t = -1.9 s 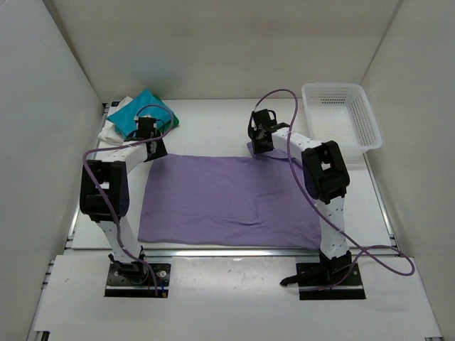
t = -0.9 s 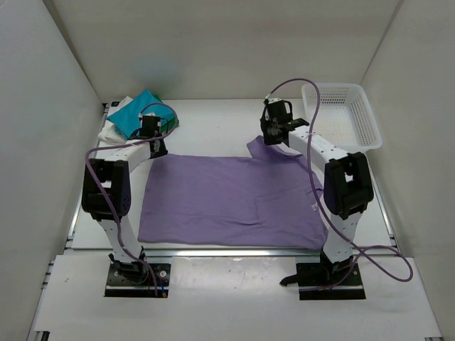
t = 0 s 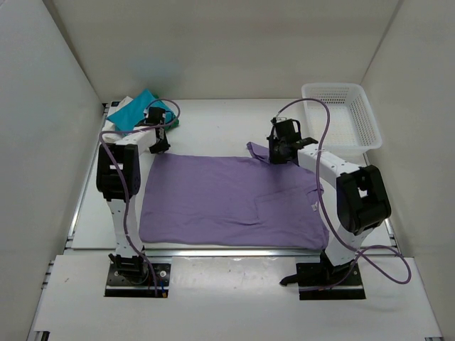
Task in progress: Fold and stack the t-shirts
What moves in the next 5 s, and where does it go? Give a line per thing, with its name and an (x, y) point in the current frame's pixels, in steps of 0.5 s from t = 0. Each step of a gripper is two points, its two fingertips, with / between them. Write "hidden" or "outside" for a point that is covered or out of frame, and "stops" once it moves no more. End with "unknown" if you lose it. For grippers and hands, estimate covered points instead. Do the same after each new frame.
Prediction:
purple t-shirt: (233, 200) (233, 200) (233, 200) (233, 200) (233, 202) (232, 205) (232, 210) (232, 213) (232, 213) (232, 213) (228, 210)
robot's left gripper: (158, 152)/(162, 151) (151, 156)/(162, 153) (153, 156)/(158, 155) (157, 155)/(157, 155) (153, 152)/(153, 152) (149, 161)/(149, 161) (143, 165)/(143, 165) (141, 177)/(141, 177) (137, 179)/(142, 177) (157, 185)/(162, 183) (154, 192)/(158, 188)
robot's right gripper: (270, 160)/(272, 160) (271, 157)/(273, 157) (270, 158)/(272, 158) (272, 156)/(273, 156) (288, 172)/(290, 172) (299, 187)/(301, 187) (304, 205)/(306, 206) (317, 214)/(319, 215) (313, 221)/(317, 222) (295, 191)/(297, 191) (288, 203)/(290, 204)

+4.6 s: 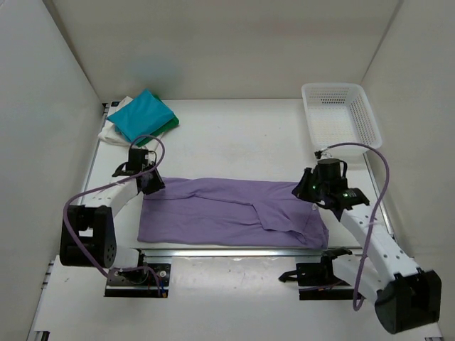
purple t-shirt: (232, 213) (226, 209) (211, 198) stops
robot's left gripper: (158, 188)/(163, 186) (152, 192)/(157, 188) (155, 169)/(164, 164) (182, 175)/(182, 175) (185, 193)/(186, 193) (186, 198)/(186, 198) (186, 198)/(186, 198) (186, 185)/(187, 185) stops
robot's right gripper: (293, 191)/(294, 192) (286, 201)/(287, 201) (252, 138)/(254, 139) (243, 162)/(245, 162) (250, 192)/(258, 190) (252, 193)/(257, 192) (252, 192)/(254, 192) (250, 191)/(253, 191) (250, 192)/(252, 192) (244, 200)/(246, 200) (255, 184)/(257, 184)

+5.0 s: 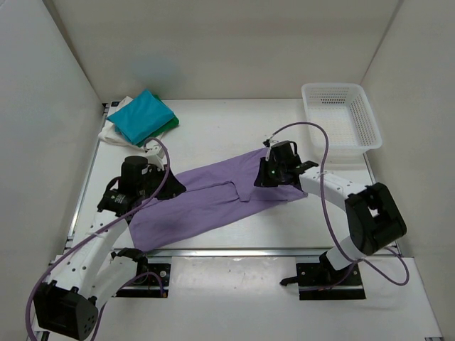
purple t-shirt: (213, 198) (205, 189) (204, 186) (203, 183) (203, 183) (206, 184) (216, 188) (222, 189) stops
robot's left gripper: (185, 188)/(185, 188) (185, 187)/(186, 187) (185, 185)/(186, 184) (177, 183)/(177, 183) (175, 188)/(175, 188) (179, 192)/(179, 192) (188, 187)/(192, 187) (209, 154)/(220, 154) (218, 135)/(232, 136) (228, 138)/(228, 138) (222, 133)/(222, 133)
robot's right gripper: (254, 184)/(256, 184) (247, 171)/(248, 171) (229, 132)/(235, 132) (215, 199)/(217, 198) (206, 222)/(216, 222) (210, 206)/(212, 207) (239, 210)/(240, 211) (259, 210)/(266, 213) (260, 211)/(266, 212) stops

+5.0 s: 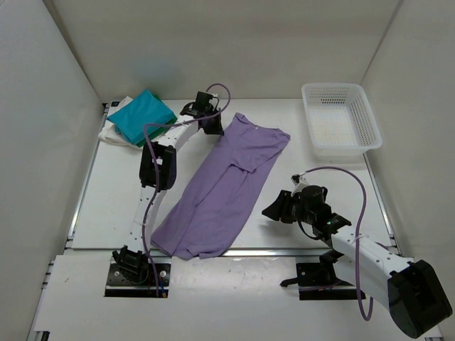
purple t-shirt: (221, 188) (207, 174) (206, 174) (206, 174) (206, 174) (206, 174) (207, 174) (211, 173) stops
robot's left gripper: (222, 133)/(222, 133) (186, 118)/(193, 114) (196, 118)/(206, 116) (192, 170)/(201, 169) (183, 195)/(193, 194) (179, 196)/(189, 195) (180, 201)/(189, 200) (182, 203)/(190, 203) (184, 215)/(191, 215) (182, 217)/(188, 217) (179, 219)/(187, 218)
robot's right gripper: (263, 211)/(269, 212) (256, 217)/(265, 218) (236, 215)/(245, 215) (231, 209)/(234, 210) (250, 206)/(251, 206) (236, 219)/(242, 219) (227, 227)/(229, 227) (243, 221)/(244, 222) (251, 226)/(256, 226) (245, 232)/(252, 231) (243, 231)/(251, 230)

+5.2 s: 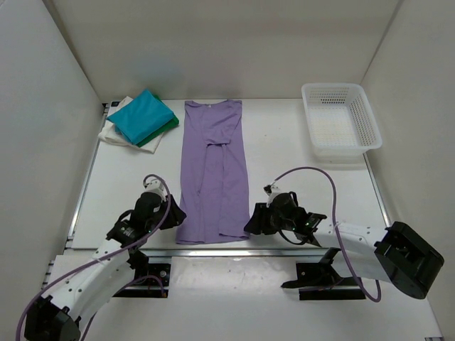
robot's left gripper: (177, 216)/(185, 214) (175, 222)/(183, 219) (175, 226)/(184, 223) (176, 227)/(185, 224) (185, 230)/(194, 229) (191, 236)/(198, 236) (189, 235)/(199, 234) (165, 199)/(183, 195) (181, 167)/(205, 169) (196, 196)/(210, 197) (181, 234)/(191, 232)
robot's right gripper: (244, 228)/(252, 228) (244, 233)/(250, 232) (250, 231)/(251, 230) (262, 226)/(264, 226) (259, 229)/(265, 229) (256, 229)/(261, 229) (254, 230)/(260, 230) (255, 227)/(261, 227) stops

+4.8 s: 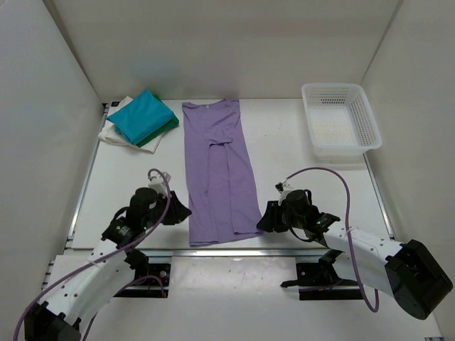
purple t-shirt: (219, 173) (219, 173) (219, 173) (219, 169) (219, 157) (219, 153) (219, 155) (220, 158) (221, 162) (224, 171) (229, 163)
robot's left gripper: (187, 212)/(191, 211) (189, 239)/(197, 237) (193, 244)/(193, 244) (191, 208)/(191, 208) (188, 165)/(188, 165) (177, 157)/(190, 152) (177, 204)/(189, 199) (184, 201)/(191, 198) (186, 200)/(186, 200) (182, 208)/(182, 208) (200, 141)/(200, 141)
robot's right gripper: (257, 225)/(264, 224) (256, 226)/(263, 225) (259, 232)/(260, 231) (253, 211)/(254, 210) (248, 154)/(250, 154) (246, 153)/(253, 153) (253, 198)/(263, 198) (251, 191)/(256, 192) (253, 202)/(254, 203) (257, 216)/(259, 216) (262, 134)/(264, 134)

